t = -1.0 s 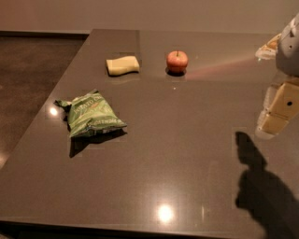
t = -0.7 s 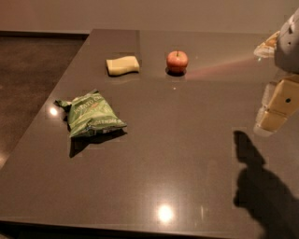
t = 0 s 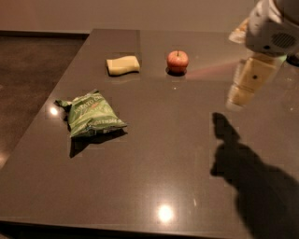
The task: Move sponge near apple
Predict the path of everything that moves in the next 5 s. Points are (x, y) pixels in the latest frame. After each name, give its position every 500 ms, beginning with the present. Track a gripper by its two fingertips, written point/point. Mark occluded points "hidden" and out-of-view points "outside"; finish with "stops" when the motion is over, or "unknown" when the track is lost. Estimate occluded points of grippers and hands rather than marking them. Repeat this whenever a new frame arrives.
robot gripper: (233, 107)/(231, 38) (211, 90)/(211, 28) (190, 72)/(192, 17) (171, 74)/(176, 22) (154, 78)/(161, 29) (141, 83)/(150, 35) (138, 84)/(148, 37) (131, 84)/(143, 40) (123, 84)/(140, 42) (116, 85)/(139, 45) (115, 83)/(139, 47)

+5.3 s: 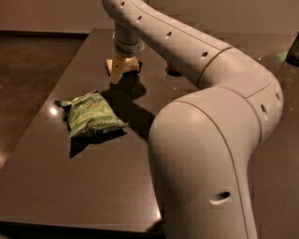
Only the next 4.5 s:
yellow sponge: (123, 65) (124, 65) (126, 64) (129, 61) (132, 59) (136, 57) (141, 56) (146, 56) (149, 60) (149, 64)
robot gripper: (114, 82)/(139, 48) (119, 79)/(137, 52) (127, 72)/(132, 58) (130, 67)/(135, 54) (134, 63)/(138, 51) (138, 61)/(142, 48) (142, 60)/(146, 48) (147, 60)/(150, 48) (142, 70)/(153, 46) (136, 79)/(153, 45)

